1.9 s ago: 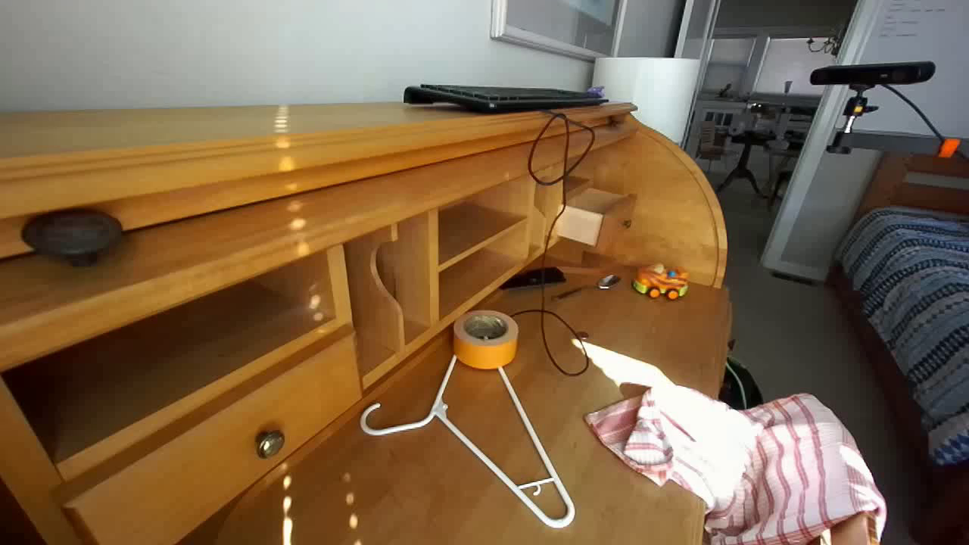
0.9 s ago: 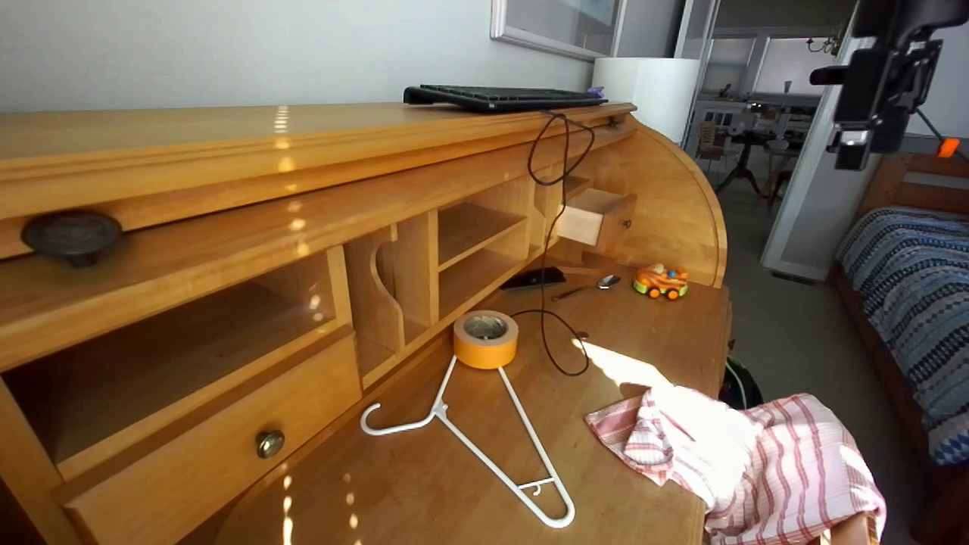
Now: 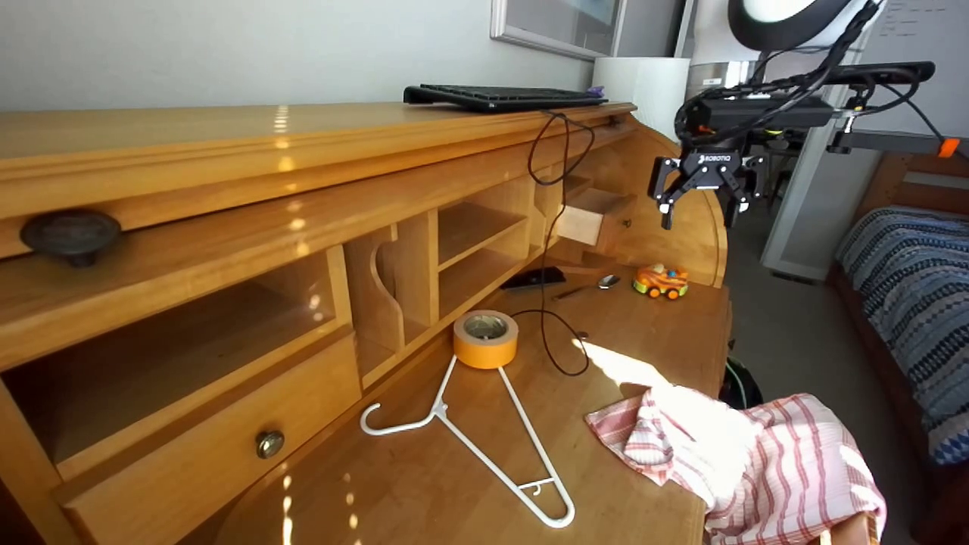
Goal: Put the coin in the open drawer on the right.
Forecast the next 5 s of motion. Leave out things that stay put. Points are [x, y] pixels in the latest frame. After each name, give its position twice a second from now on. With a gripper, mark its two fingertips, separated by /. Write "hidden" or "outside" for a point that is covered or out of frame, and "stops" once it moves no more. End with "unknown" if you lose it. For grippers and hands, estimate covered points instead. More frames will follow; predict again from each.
gripper: [728, 228]/[670, 230] [717, 232]/[659, 233] [690, 253]/[639, 255] [657, 269]/[613, 273] [651, 275]/[609, 281] [647, 294]/[605, 301] [632, 308]/[592, 315] [617, 312]/[579, 318] [615, 323]/[577, 331] [607, 327]/[575, 333] [597, 330]/[576, 334]

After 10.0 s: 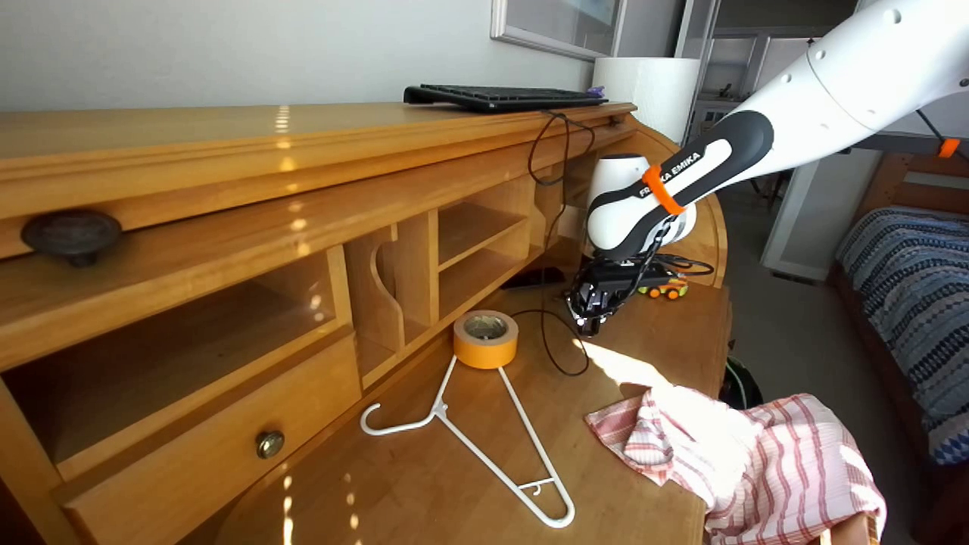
small coin: [591, 333] [592, 332] [593, 331] [597, 309] [604, 274] [607, 241] [608, 215] [615, 192] [612, 186] hidden hidden
gripper: [595, 332]/[584, 333] [595, 332]/[584, 333] [596, 332]/[586, 334] [604, 315]/[593, 317] [613, 274]/[601, 274] [612, 238]/[600, 236] [611, 215]/[600, 211] [625, 190]/[615, 185] [617, 188]/[607, 184] [606, 193]/[596, 188] [601, 199]/[584, 192]

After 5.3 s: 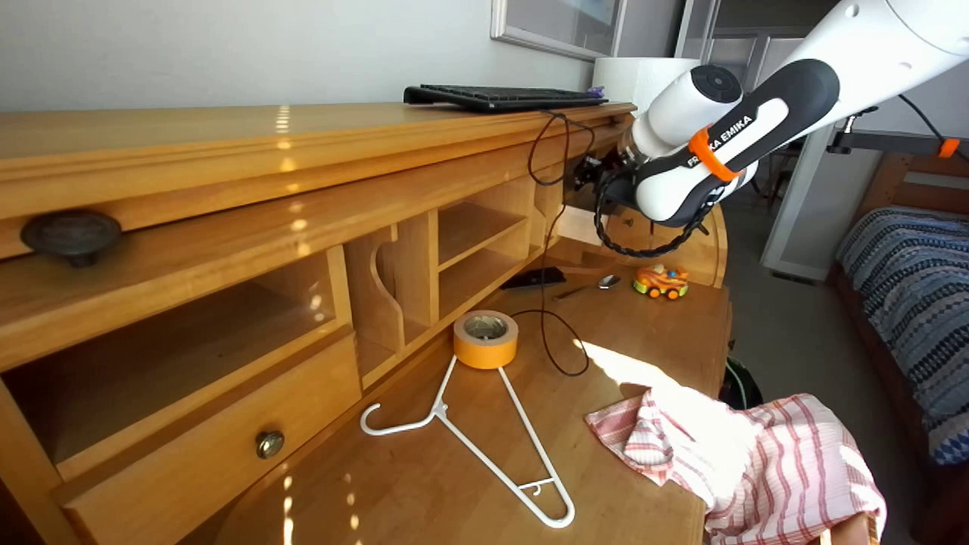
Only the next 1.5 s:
gripper: [606, 200]/[578, 190] [611, 197]/[574, 185] [637, 186]/[597, 181] [683, 196]/[639, 201]

